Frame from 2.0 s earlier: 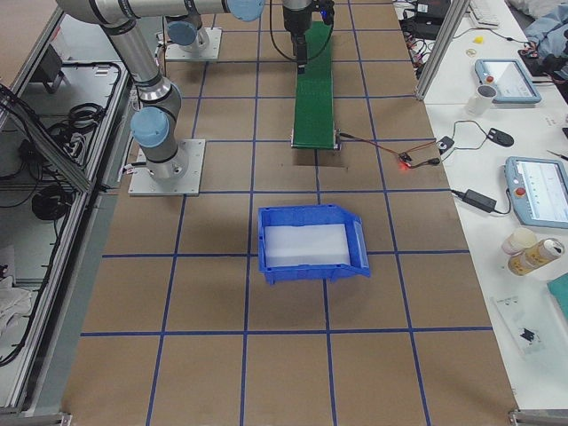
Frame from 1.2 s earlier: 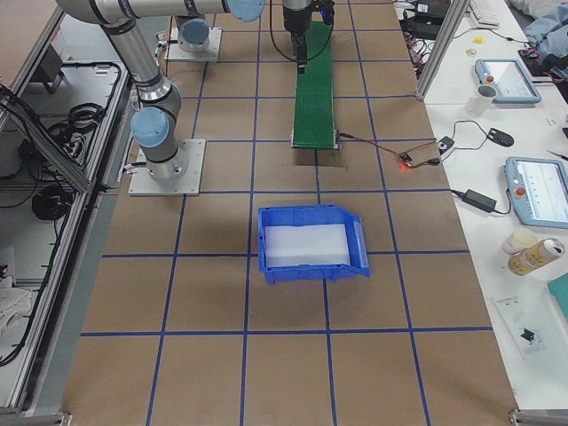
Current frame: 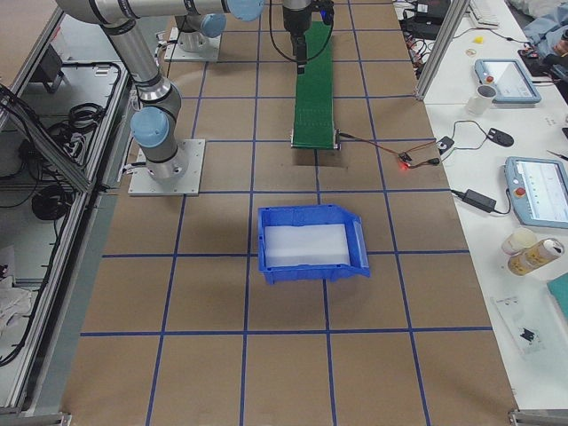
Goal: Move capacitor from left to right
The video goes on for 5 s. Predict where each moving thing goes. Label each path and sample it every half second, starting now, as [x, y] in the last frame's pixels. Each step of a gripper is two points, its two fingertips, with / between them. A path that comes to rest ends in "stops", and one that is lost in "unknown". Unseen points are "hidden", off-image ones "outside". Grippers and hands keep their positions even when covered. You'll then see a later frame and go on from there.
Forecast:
robot's left gripper: outside outside outside/[283, 2] outside/[282, 5] [282, 1]/[282, 4] outside outside [314, 9]/[313, 12] [311, 22]/[311, 24] [311, 24]/[311, 27] [306, 8]/[306, 17]
robot's right gripper: [297, 57]/[301, 74] [297, 57]/[301, 74] [297, 57]/[301, 74] [297, 57]/[301, 74] [297, 57]/[301, 74] [297, 57]/[301, 74] [299, 62]/[303, 78] [305, 81]/[309, 98] [315, 91]/[319, 108] stops

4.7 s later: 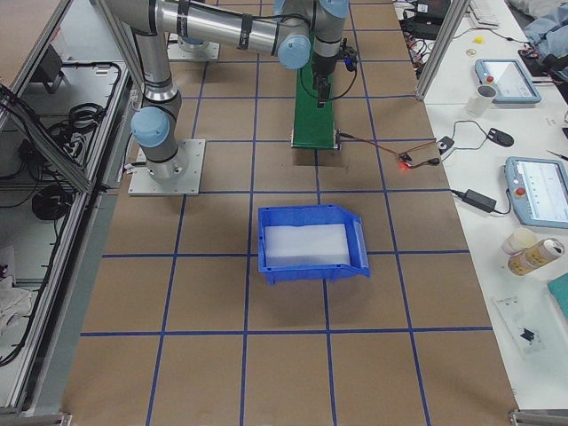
robot's left gripper: [311, 21]/[310, 27] outside/[301, 7] outside outside stops
robot's right gripper: [316, 91]/[320, 107] [318, 88]/[321, 106] [320, 97]/[323, 116] [318, 99]/[321, 117] [318, 100]/[321, 118] stops

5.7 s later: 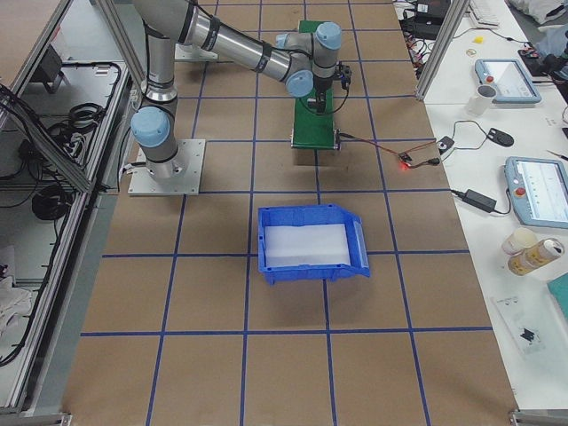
small dark cylindrical capacitor: [313, 101] [313, 112] [313, 123] [318, 138] [323, 154] [325, 174] [321, 206] [317, 237] stops
robot's right gripper: [318, 98]/[319, 115] [317, 105]/[318, 120] [314, 119]/[316, 126] [317, 121]/[319, 126] [330, 130]/[332, 137] [326, 182]/[330, 190] [322, 230]/[326, 238] [317, 237]/[321, 246] [316, 211]/[327, 235] [319, 141]/[329, 161] [307, 80]/[314, 96]

